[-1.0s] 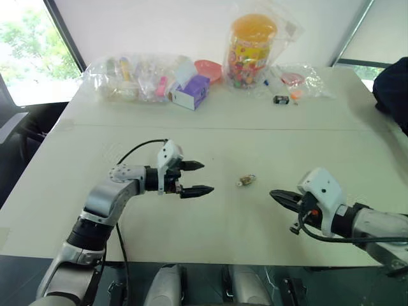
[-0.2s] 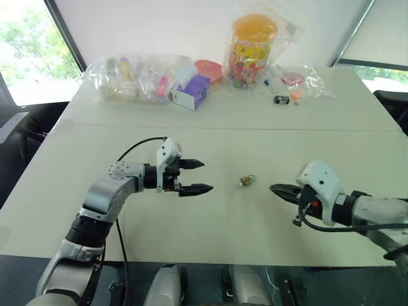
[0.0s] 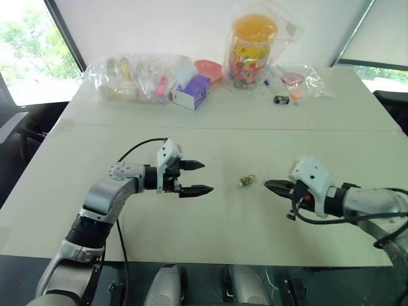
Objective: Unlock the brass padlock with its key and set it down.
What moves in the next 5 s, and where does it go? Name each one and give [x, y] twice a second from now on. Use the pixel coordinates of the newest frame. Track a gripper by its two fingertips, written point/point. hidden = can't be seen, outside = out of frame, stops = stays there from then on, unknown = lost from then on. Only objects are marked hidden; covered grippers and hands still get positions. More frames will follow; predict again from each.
brass padlock: [247, 180] [247, 180] [245, 179] [244, 176] [238, 169] [235, 168] [233, 170] [234, 169] stops
small metal key: [240, 184] [240, 184] [238, 183] [235, 177] [229, 169] [225, 168] [223, 170] [224, 167] [226, 162] [227, 165] [222, 165]
left gripper: [205, 166]/[214, 189] [205, 168]/[214, 191] [197, 168]/[208, 191] [200, 166]/[212, 189] [208, 162]/[219, 183] [217, 160]/[226, 182] [221, 163]/[227, 177] [224, 164]/[225, 167] [227, 159]/[227, 162] [229, 161]/[230, 163] [221, 159]/[228, 170]
right gripper: [265, 182]/[265, 185] [256, 168]/[250, 193] [244, 165]/[241, 189] [240, 171]/[239, 181] [234, 165]/[232, 172] [231, 163]/[230, 172] [229, 164]/[229, 174] [229, 162]/[227, 172] stops

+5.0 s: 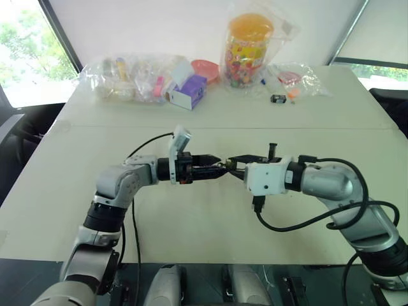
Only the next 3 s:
left gripper: [221, 159]/[228, 170] [226, 159]/[233, 169] [233, 163]/[235, 167] [229, 164]/[232, 168] [230, 164]/[232, 168] [232, 164]/[235, 168] [234, 164]/[238, 168]
right gripper: [229, 159]/[228, 171] [230, 159]/[230, 171] [232, 159]/[231, 171] [244, 149]/[238, 169] [241, 153]/[238, 163] [244, 172]/[243, 175] [254, 187]/[254, 189]

